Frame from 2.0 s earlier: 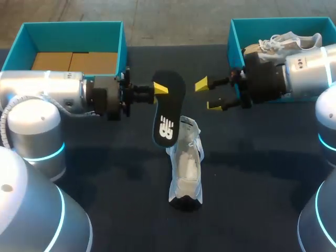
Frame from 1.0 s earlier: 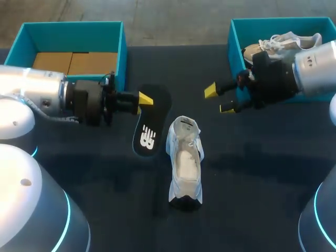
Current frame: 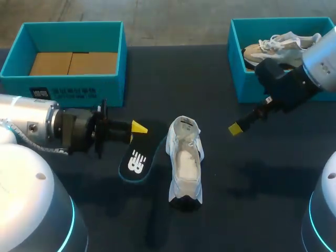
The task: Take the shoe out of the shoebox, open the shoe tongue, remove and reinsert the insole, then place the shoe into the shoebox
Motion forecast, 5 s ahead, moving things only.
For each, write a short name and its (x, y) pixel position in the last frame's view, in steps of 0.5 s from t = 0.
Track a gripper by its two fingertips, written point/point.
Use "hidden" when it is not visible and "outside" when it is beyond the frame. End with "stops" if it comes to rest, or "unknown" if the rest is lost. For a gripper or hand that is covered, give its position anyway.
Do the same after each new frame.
black insole with white logo: (144, 151) (148, 159) (149, 163) (149, 165) (151, 174) (155, 177) (160, 180) (164, 182) (169, 182) (171, 181) (171, 178)
robot's left gripper: (146, 133)/(146, 135) (151, 143)/(151, 146) (158, 153)/(158, 156) (158, 153)/(158, 156) (161, 166)/(161, 168) (166, 170)/(165, 172) (168, 170)/(168, 172) (173, 174)/(172, 176) (179, 173)/(179, 175) (180, 174)/(180, 176) (178, 172)/(178, 174)
robot's right gripper: (232, 132)/(246, 122) (230, 150)/(240, 129) (227, 170)/(234, 146) (226, 170)/(231, 145) (220, 187)/(223, 161) (216, 187)/(219, 163) (215, 185)/(219, 161) (215, 186)/(217, 161) (214, 189)/(214, 163) stops

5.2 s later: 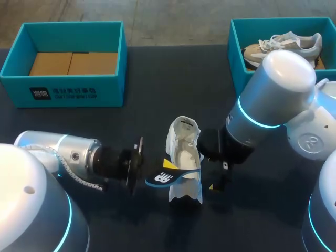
black insole with white logo: (170, 176) (171, 175) (171, 174) (173, 174) (178, 175) (183, 176) (188, 175) (187, 175) (182, 177) (179, 180) (176, 181)
robot's left gripper: (178, 170)/(177, 173) (176, 168)/(176, 171) (175, 169)/(175, 171) (173, 170)/(173, 172) (178, 171)/(178, 173) (188, 171)/(187, 173) (193, 169)/(193, 171) (192, 170)/(192, 172) (188, 172)/(188, 174) (185, 173)/(185, 175) (181, 173)/(180, 175)

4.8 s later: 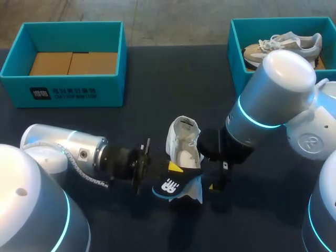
black insole with white logo: (176, 181) (175, 181) (173, 182) (172, 182) (173, 179) (175, 177) (176, 175) (178, 175) (182, 174) (185, 170) (187, 168)
robot's left gripper: (182, 173)/(182, 175) (181, 174)/(181, 176) (181, 173)/(181, 175) (179, 174)/(179, 176) (179, 173)/(179, 175) (181, 172)/(180, 174) (179, 171)/(179, 173) (180, 170)/(180, 172) (182, 170)/(182, 171) (183, 168)/(182, 170) (184, 165)/(184, 167)

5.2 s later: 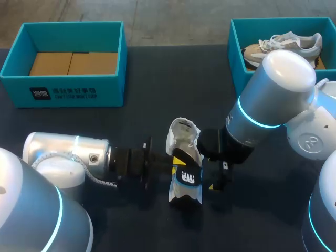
black insole with white logo: (187, 167) (185, 170) (185, 176) (186, 175) (187, 169) (186, 165) (185, 162) (186, 161) (186, 163) stops
robot's left gripper: (184, 165)/(184, 167) (182, 167)/(182, 169) (183, 166)/(182, 171) (187, 166)/(186, 173) (192, 167)/(191, 173) (191, 169)/(191, 172) (188, 168)/(188, 170) (190, 165)/(189, 168) (190, 165)/(190, 168) (190, 165)/(189, 172) (191, 170)/(191, 172)

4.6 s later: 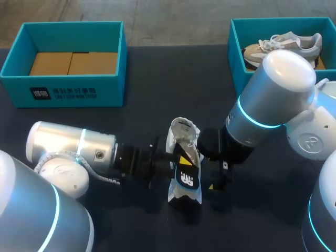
black insole with white logo: (186, 167) (187, 164) (186, 162) (186, 161) (186, 161) stops

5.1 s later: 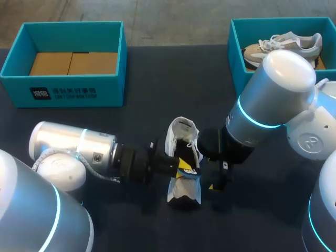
robot's left gripper: (190, 170)/(190, 171) (188, 169)/(188, 170) (189, 166)/(189, 167) (190, 164)/(188, 172) (187, 171)/(187, 174) (187, 171)/(187, 173) (190, 167)/(188, 173) (188, 167)/(186, 174) (187, 170)/(187, 172) (187, 169)/(186, 170) (188, 164)/(184, 176)

